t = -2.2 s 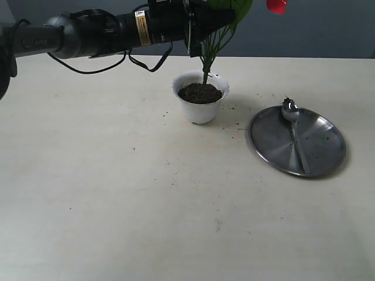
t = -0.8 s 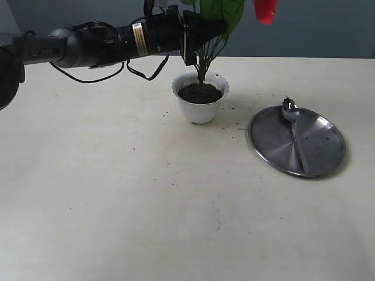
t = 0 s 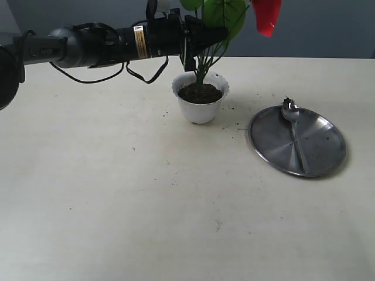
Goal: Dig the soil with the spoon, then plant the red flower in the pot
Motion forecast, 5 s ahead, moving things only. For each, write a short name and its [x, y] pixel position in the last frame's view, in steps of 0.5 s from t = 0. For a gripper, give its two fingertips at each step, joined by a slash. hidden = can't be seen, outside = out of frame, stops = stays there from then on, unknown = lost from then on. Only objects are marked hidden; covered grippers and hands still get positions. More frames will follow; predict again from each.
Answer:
red flower with green leaves: [226, 23] [226, 27] [221, 27] [217, 27] [215, 28] [214, 28] [212, 29] [217, 32] [213, 31] [204, 29] [209, 32]
robot's left gripper: [227, 27]/[229, 32] [227, 32]/[229, 36] [227, 37]/[229, 41] [215, 37]/[217, 41] [216, 43]/[218, 47] [211, 44]/[212, 48] [211, 49]/[212, 53] [211, 53]/[212, 56] [211, 55]/[212, 59] [202, 55]/[203, 58] [204, 57]/[206, 60]

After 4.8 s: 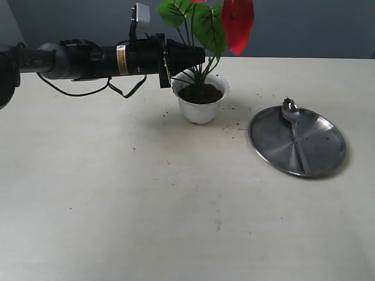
red flower with green leaves: [209, 32] [209, 32] [211, 34] [211, 36] [210, 37] [205, 34] [199, 29] [189, 26] [176, 26] [163, 28] [167, 26]
robot's left gripper: [204, 56]/[206, 60] [204, 57]/[206, 60] [205, 63]/[207, 68] [205, 66]/[207, 73] [204, 64]/[208, 74] [204, 58]/[208, 69] [195, 51]/[200, 64] [188, 50]/[193, 63] [178, 45]/[183, 58] [162, 43]/[167, 56] [165, 42]/[170, 55]

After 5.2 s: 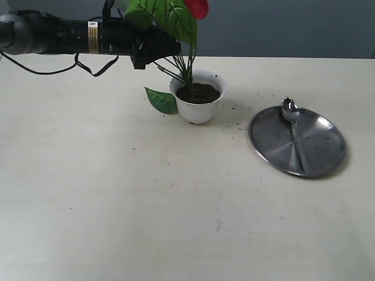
red flower with green leaves: [172, 23] [219, 32] [224, 34] [222, 33] [217, 30] [212, 28] [193, 25] [213, 35] [217, 37] [188, 40] [182, 36]
robot's left gripper: [175, 37]/[180, 48] [203, 46]/[203, 48] [203, 49]/[204, 52] [200, 63]/[200, 65] [179, 53]/[180, 55] [180, 54]/[181, 55] [179, 52]/[182, 61] [188, 49]/[193, 62] [186, 44]/[191, 57] [171, 43]/[176, 59] [173, 40]/[179, 53]

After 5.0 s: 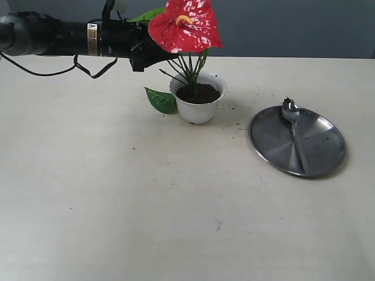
red flower with green leaves: [182, 36] [206, 34] [210, 37] [208, 40] [196, 42] [162, 32] [195, 28] [207, 29] [225, 34] [228, 35] [221, 33]
robot's left gripper: [173, 40]/[179, 53] [181, 42]/[185, 52] [184, 43]/[188, 55] [183, 45]/[188, 57] [178, 52]/[181, 65] [158, 45]/[163, 57] [181, 46]/[185, 58] [192, 47]/[193, 49] [194, 49]/[195, 51] [198, 52]/[199, 54] [192, 50]/[193, 52]

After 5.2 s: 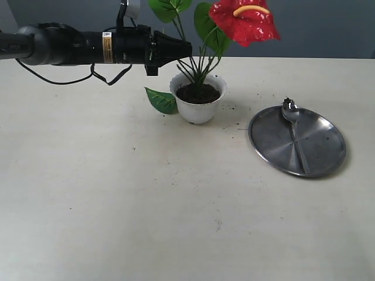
red flower with green leaves: [218, 32] [212, 30] [207, 29] [197, 28] [183, 27] [166, 30] [148, 32] [142, 28] [139, 29] [130, 34] [124, 35]
white pot with soil: [198, 97] [198, 97] [198, 97] [198, 97] [197, 97] [192, 96] [186, 96] stops
small green leaf: [162, 101] [162, 101] [162, 101] [162, 101] [162, 101] [158, 100] [155, 99] stops
robot's left gripper: [191, 50]/[192, 52] [190, 50]/[191, 52] [188, 57]/[191, 64] [188, 56]/[192, 65] [179, 49]/[184, 60] [164, 51]/[168, 62] [143, 46]/[148, 60] [141, 44]/[146, 59] [141, 48]/[147, 64] [141, 63]/[147, 78] [140, 76]/[147, 90]

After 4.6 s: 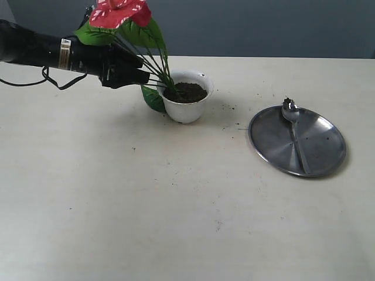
red flower with green leaves: [128, 35] [123, 35] [118, 36] [116, 38] stops
robot's left gripper: [141, 63]/[147, 78] [140, 76]/[147, 90] [132, 75]/[142, 88] [110, 77]/[121, 89] [76, 49]/[78, 49] outside outside outside outside outside outside

